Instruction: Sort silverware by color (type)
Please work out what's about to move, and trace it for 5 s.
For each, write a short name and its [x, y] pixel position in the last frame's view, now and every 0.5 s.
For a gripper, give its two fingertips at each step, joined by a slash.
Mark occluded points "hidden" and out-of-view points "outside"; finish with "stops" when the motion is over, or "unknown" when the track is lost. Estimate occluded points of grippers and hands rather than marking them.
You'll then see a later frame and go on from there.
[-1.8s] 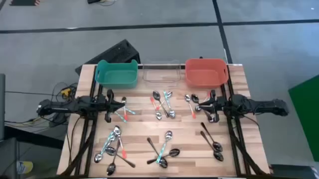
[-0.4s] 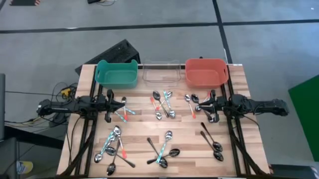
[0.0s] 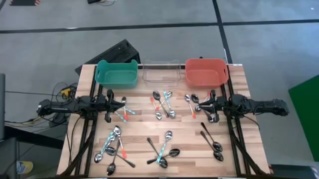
robot's left gripper: [125, 105]/[125, 105] [125, 103]/[125, 103] [125, 100]/[125, 100] [124, 98]/[124, 98] [124, 96]/[124, 96] [122, 92]/[123, 93] [123, 94]/[124, 95] [121, 90]/[123, 93] [120, 89]/[122, 92] [122, 90]/[124, 93] [125, 95]/[127, 98]
robot's right gripper: [199, 108]/[198, 105] [199, 107]/[198, 104] [199, 105]/[199, 102] [199, 104]/[199, 101] [199, 102]/[199, 100] [199, 100]/[199, 97] [200, 94]/[201, 92] [198, 97]/[200, 91] [198, 101]/[199, 95] stops

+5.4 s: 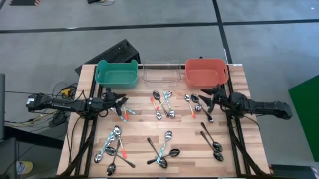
black spoon: [201, 106] [201, 106] [201, 106] [201, 106] [201, 106] [201, 106] [201, 106] [201, 106] [200, 106] [199, 102] [198, 98]
robot's left gripper: [127, 95]/[128, 99] [127, 90]/[129, 93] [127, 88]/[129, 92] stops
robot's right gripper: [199, 95]/[201, 89] [204, 90]/[207, 84] [202, 91]/[206, 86] [200, 104]/[204, 101] [201, 112]/[205, 108] [202, 113]/[207, 108] [203, 113]/[207, 109] [202, 114]/[206, 110] [203, 114]/[206, 111] [204, 112]/[204, 112] [203, 110]/[203, 110]

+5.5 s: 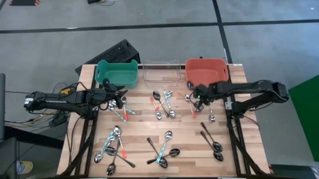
black spoon: [197, 94] [203, 73] [201, 72] [198, 75] stops
robot's left gripper: [125, 87]/[128, 90] [125, 87]/[128, 90] [126, 87]/[128, 90] [126, 87]/[128, 90] [126, 87]/[128, 90] [133, 92]/[135, 96] [129, 109]/[132, 111] [123, 110]/[127, 110] [122, 111]/[126, 112] [122, 111]/[126, 112] [123, 111]/[123, 111]
robot's right gripper: [202, 97]/[202, 96] [208, 72]/[208, 72] [205, 76]/[205, 76] [203, 81]/[204, 80] [204, 78]/[206, 76] [202, 75]/[205, 72] stops

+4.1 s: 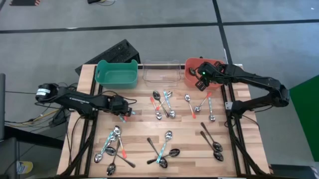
orange-handled spoon: [125, 108] [124, 108] [123, 108] [126, 105] [135, 94] [122, 70] hidden hidden [122, 79] hidden hidden
robot's left gripper: [122, 111]/[126, 112] [122, 111]/[126, 112] [123, 111]/[123, 111] [128, 108]/[128, 108] [138, 95]/[138, 95] [124, 70]/[124, 70] [114, 73]/[114, 73] [118, 78]/[118, 78] [119, 77]/[119, 78] [120, 71]/[120, 72] [118, 70]/[120, 72]
robot's right gripper: [201, 77]/[204, 74] [201, 77]/[204, 74] [201, 77]/[204, 74] [201, 77]/[204, 74] [201, 77]/[204, 74] [201, 77]/[204, 74] [201, 77]/[204, 74] [201, 77]/[204, 74] [201, 77]/[204, 74] [201, 77]/[204, 74] [196, 81]/[199, 79]

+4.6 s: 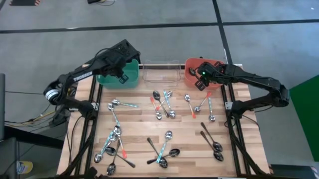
robot's left gripper: [119, 71]/[121, 72] [119, 71]/[121, 73] [125, 75]/[127, 78] [126, 75]/[128, 78] [128, 77]/[130, 80] [128, 78]/[130, 81] [128, 77]/[129, 80] [127, 76]/[129, 78] [129, 75]/[131, 77] [124, 70]/[127, 71] [123, 72]/[126, 74]
robot's right gripper: [201, 77]/[204, 74] [195, 82]/[198, 80] [182, 93]/[183, 91] [176, 101]/[178, 98] [175, 101]/[177, 99] [174, 102]/[177, 98] [166, 101]/[169, 98] [165, 98]/[168, 95] [164, 97]/[167, 94] [165, 97]/[169, 93] [165, 102]/[168, 99]

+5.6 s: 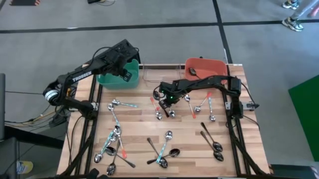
blue-handled spoon: [169, 105] [169, 103] [171, 102] [171, 93] [169, 78] [166, 63] [165, 64] [164, 69] [164, 72] stops
robot's left gripper: [124, 71]/[126, 73] [124, 71]/[126, 73] [122, 69]/[125, 71] [122, 69]/[124, 71] [123, 60]/[126, 62] [116, 55]/[119, 56] [114, 62]/[117, 63] [115, 61]/[119, 62] stops
robot's right gripper: [166, 106]/[170, 104] [167, 106]/[170, 104] [170, 105]/[170, 105] [174, 97]/[174, 97] [170, 66]/[170, 66] [165, 60]/[165, 60] [165, 66]/[165, 66] [164, 73]/[164, 73] [163, 74]/[164, 74] [163, 75]/[163, 74] [164, 78]/[165, 76]

